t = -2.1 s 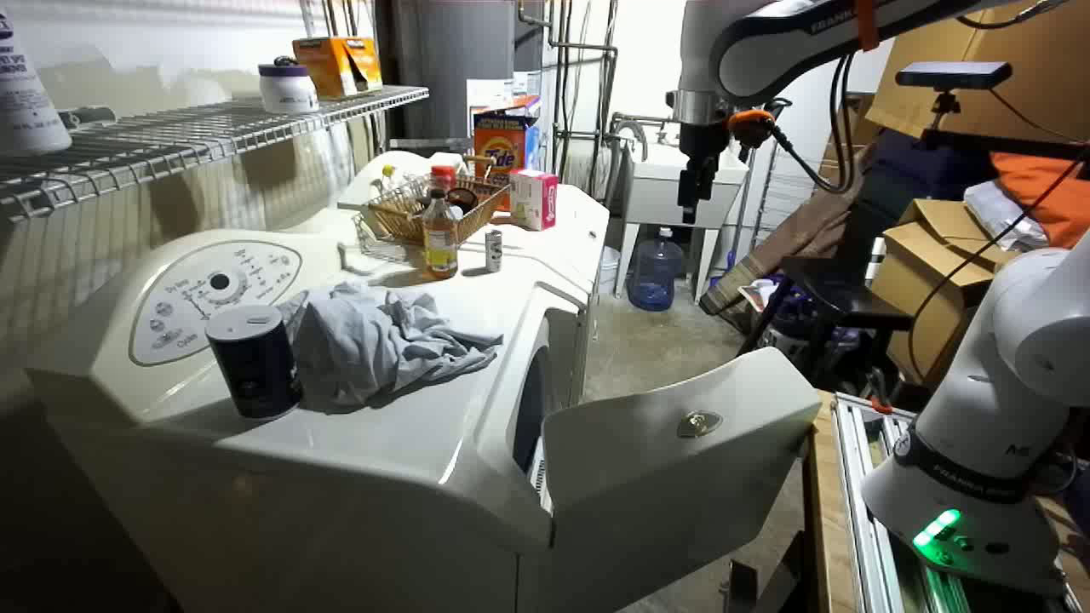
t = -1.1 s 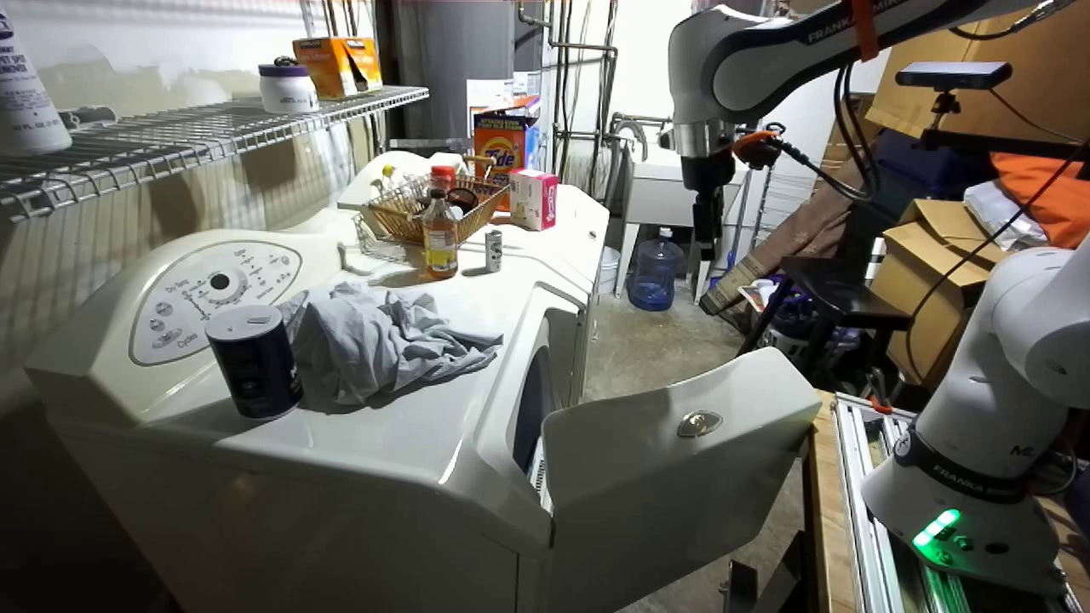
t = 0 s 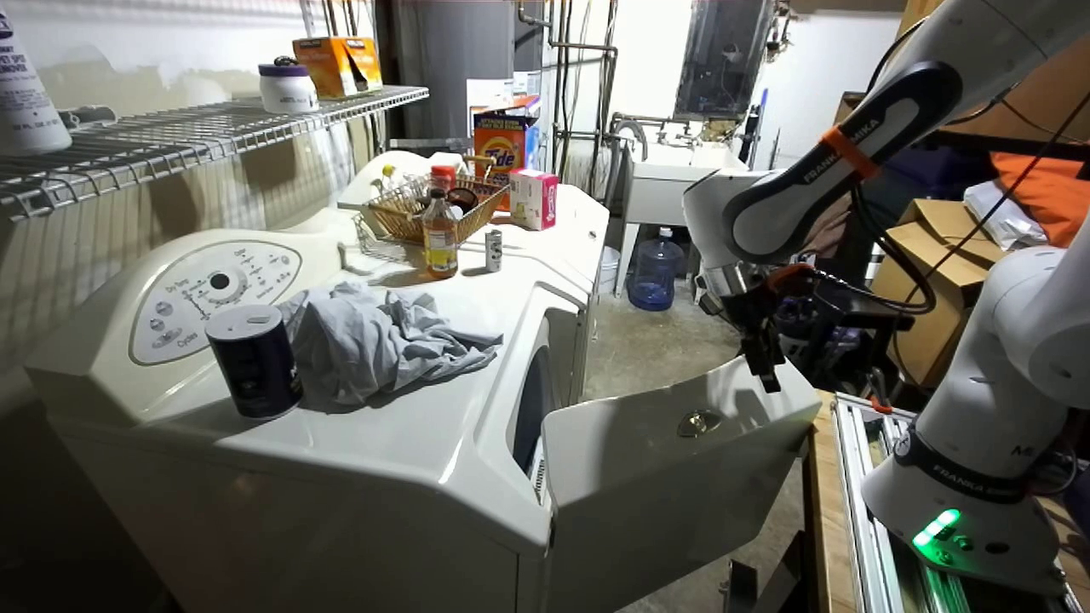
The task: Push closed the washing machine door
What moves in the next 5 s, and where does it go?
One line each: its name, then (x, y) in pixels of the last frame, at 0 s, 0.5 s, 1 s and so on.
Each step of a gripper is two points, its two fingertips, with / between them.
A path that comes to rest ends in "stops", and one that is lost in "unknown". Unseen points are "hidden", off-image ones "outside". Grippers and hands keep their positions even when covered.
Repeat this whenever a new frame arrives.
white washing machine door: (668, 482) (668, 482) (668, 482) (654, 475) (641, 469) (625, 460) (607, 450) (602, 448) (594, 444) (583, 439) (577, 435)
gripper: (777, 361)/(772, 387) (775, 361)/(770, 387) (784, 381)/(777, 410) (769, 386)/(754, 415) (747, 374)/(729, 403) (713, 351)/(694, 381) (706, 340)/(688, 370) (691, 360)/(678, 389) (681, 357)/(669, 383) (660, 337)/(649, 363) (646, 336)/(637, 362)

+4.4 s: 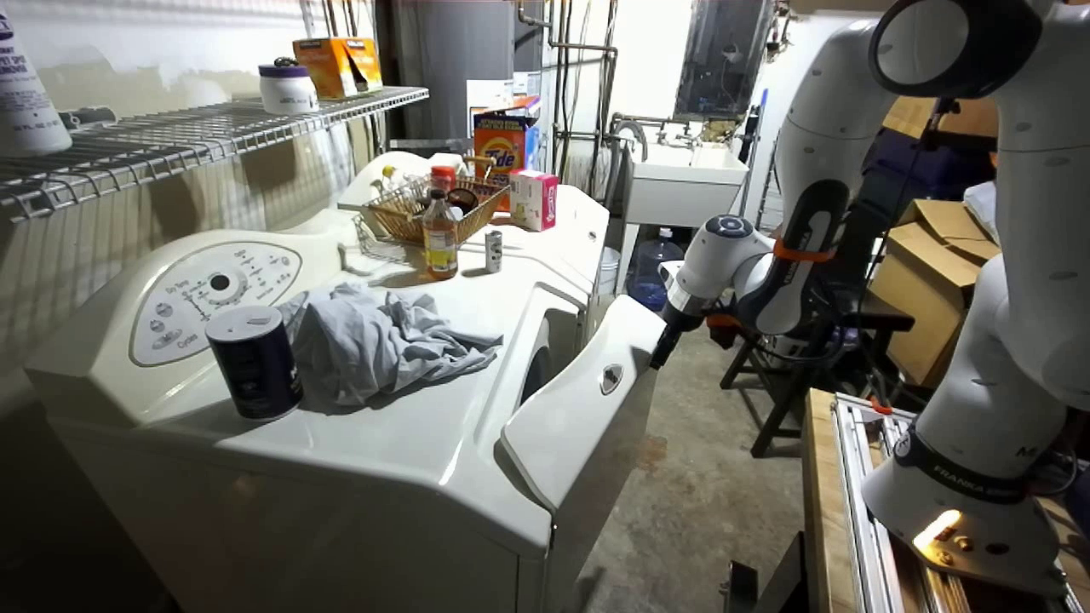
white washing machine door: (584, 439) (578, 436) (571, 432) (561, 426) (546, 417) (538, 413) stops
gripper: (666, 340)/(654, 366) (646, 336)/(637, 363) (644, 343)/(634, 369) (627, 344)/(618, 367) (608, 330)/(600, 351) (589, 335)/(584, 355) (588, 336)/(583, 356) (588, 336)/(583, 355) (586, 337)/(581, 356) stops

